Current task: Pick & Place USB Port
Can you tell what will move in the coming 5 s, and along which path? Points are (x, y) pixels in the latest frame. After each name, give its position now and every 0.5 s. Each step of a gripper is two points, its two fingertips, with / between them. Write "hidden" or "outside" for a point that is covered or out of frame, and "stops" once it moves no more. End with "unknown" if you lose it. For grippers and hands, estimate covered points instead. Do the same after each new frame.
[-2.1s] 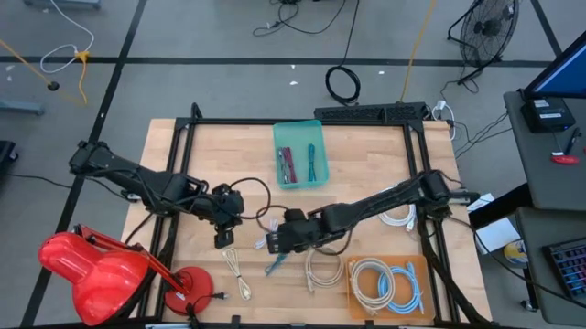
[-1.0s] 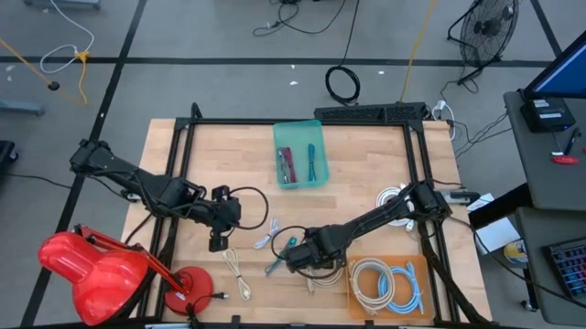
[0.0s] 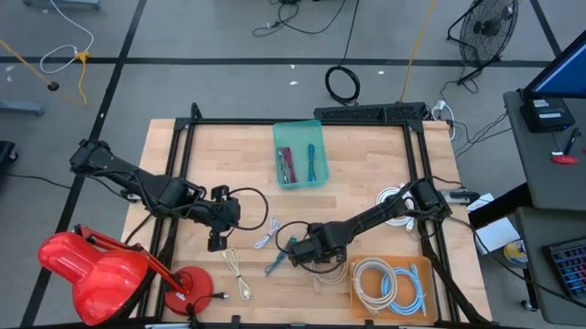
beige coiled cable: (329, 267) (314, 259) (351, 279) (389, 285) (396, 281) (404, 281) (413, 272) (424, 247) (396, 265) (383, 240) (371, 214)
robot's left gripper: (238, 224)/(238, 226) (242, 224)/(242, 225) (243, 224)/(243, 225) (253, 223)/(253, 224) (257, 218)/(258, 219) (261, 217)/(261, 218) (267, 220)/(268, 221) stops
robot's right gripper: (309, 257)/(313, 258) (292, 253)/(294, 253) (325, 266)/(327, 266) (368, 284)/(370, 284) (381, 278)/(382, 278) (387, 285)/(388, 284) (385, 278)/(386, 277) (393, 240)/(394, 240) (376, 257)/(378, 257) (368, 278)/(369, 278) (366, 211)/(368, 211)

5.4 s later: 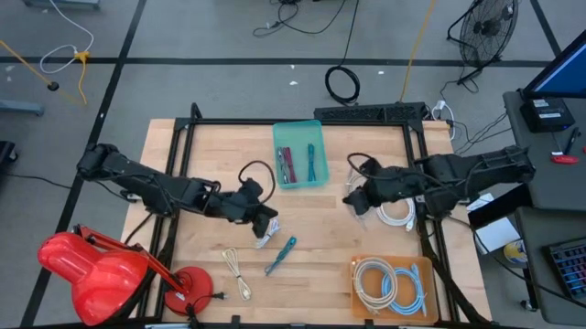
beige coiled cable: (361, 194) (339, 216) (337, 227) (336, 225) (338, 228) (338, 228) (338, 228) (336, 227) (336, 223) (335, 219) (322, 214)
robot's left gripper: (277, 214)/(278, 215) (290, 199)/(290, 200) (299, 182)/(298, 186) (323, 180)/(325, 198) (317, 175)/(322, 190) (318, 187)/(317, 204) (328, 187)/(328, 204) (332, 190)/(330, 207) (339, 193)/(338, 209) (339, 199)/(339, 201) (327, 198)/(326, 200)
robot's right gripper: (343, 200)/(344, 200) (327, 232)/(326, 231) (352, 245)/(350, 243) (344, 242)/(342, 240) (347, 248)/(345, 246) (346, 247)/(344, 245) (345, 247)/(343, 245) (342, 244)/(340, 242) (340, 242)/(339, 240) (340, 238)/(338, 235) (348, 218)/(343, 214)

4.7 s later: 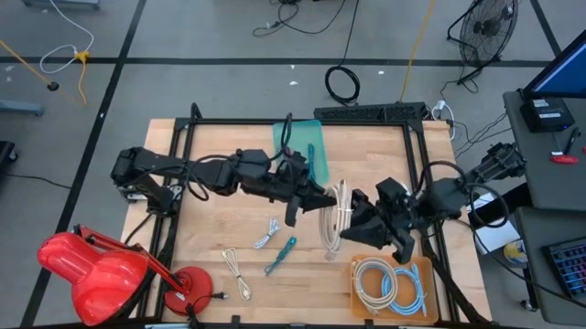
beige coiled cable: (335, 218) (314, 212) (309, 205) (318, 180) (317, 183) (310, 185) (305, 195) (312, 186) (312, 197) (312, 208) (310, 222)
robot's left gripper: (338, 201)/(338, 203) (321, 196)/(320, 198) (314, 188)/(314, 189) (316, 167)/(316, 168) (313, 169)/(313, 170) (308, 176)/(308, 177) (300, 186)/(301, 186) (305, 182)/(306, 182) (309, 194)/(310, 195) (305, 207)/(306, 207) (301, 218)/(303, 219)
robot's right gripper: (340, 232)/(336, 227) (358, 206)/(352, 201) (375, 123)/(380, 119) (394, 87)/(401, 82) (334, 161)/(335, 158) (353, 189)/(354, 184) (338, 190)/(343, 180) (331, 200)/(335, 188) (328, 204)/(332, 194) (327, 217)/(329, 205) (326, 222)/(327, 210)

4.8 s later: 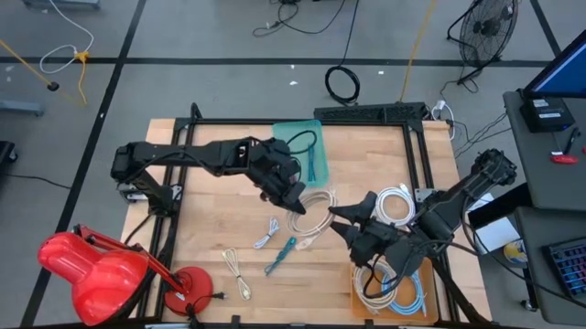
beige coiled cable: (311, 215) (309, 233) (312, 232) (314, 225) (315, 218) (318, 209) (320, 206) (321, 226) (348, 275) (401, 292) (430, 291)
robot's left gripper: (303, 215)/(304, 215) (300, 228)/(301, 228) (303, 230)/(304, 230) (305, 217)/(306, 217) (304, 216)/(305, 217) (303, 193)/(305, 194) (279, 149)/(280, 149) (273, 154)/(274, 154) (266, 154)/(267, 155) (265, 154)/(266, 155) (264, 168)/(265, 169)
robot's right gripper: (326, 219)/(328, 207) (326, 220)/(326, 208) (324, 222)/(324, 210) (324, 221)/(325, 210) (325, 215)/(326, 211) (331, 204)/(333, 199) (335, 203)/(337, 199) (333, 220)/(334, 217) (358, 278)/(361, 276) (417, 279)/(421, 277) (444, 284)/(448, 283)

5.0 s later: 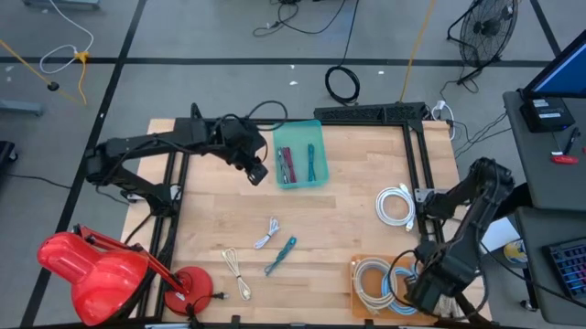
beige coiled cable: (430, 291) (404, 286) (396, 285) (397, 288) (400, 292) (406, 290) stops
robot's left gripper: (264, 168)/(265, 169) (271, 175)/(272, 175) (271, 176)/(272, 177) (271, 176)/(272, 177) (271, 176)/(272, 177) (271, 177)/(272, 178) stops
robot's right gripper: (444, 284)/(448, 283) (431, 278)/(434, 276) (424, 276)/(428, 274) (402, 280)/(412, 276) (389, 294)/(398, 290) (405, 285)/(407, 285) (411, 282)/(413, 282) (410, 287)/(412, 287) (407, 290)/(417, 287) (397, 285)/(408, 282) (385, 280)/(393, 278)

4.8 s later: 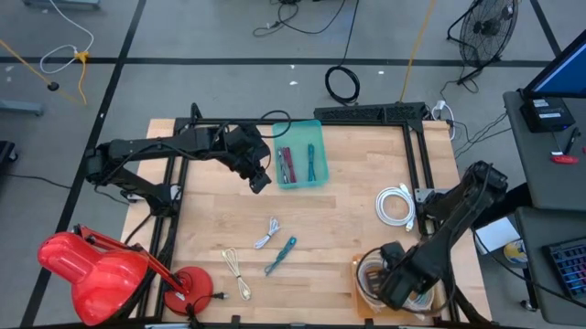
robot's right gripper: (389, 282)/(399, 280) (395, 281)/(396, 281) (396, 284)/(396, 284) (399, 283)/(399, 283) (405, 282)/(405, 282) stops

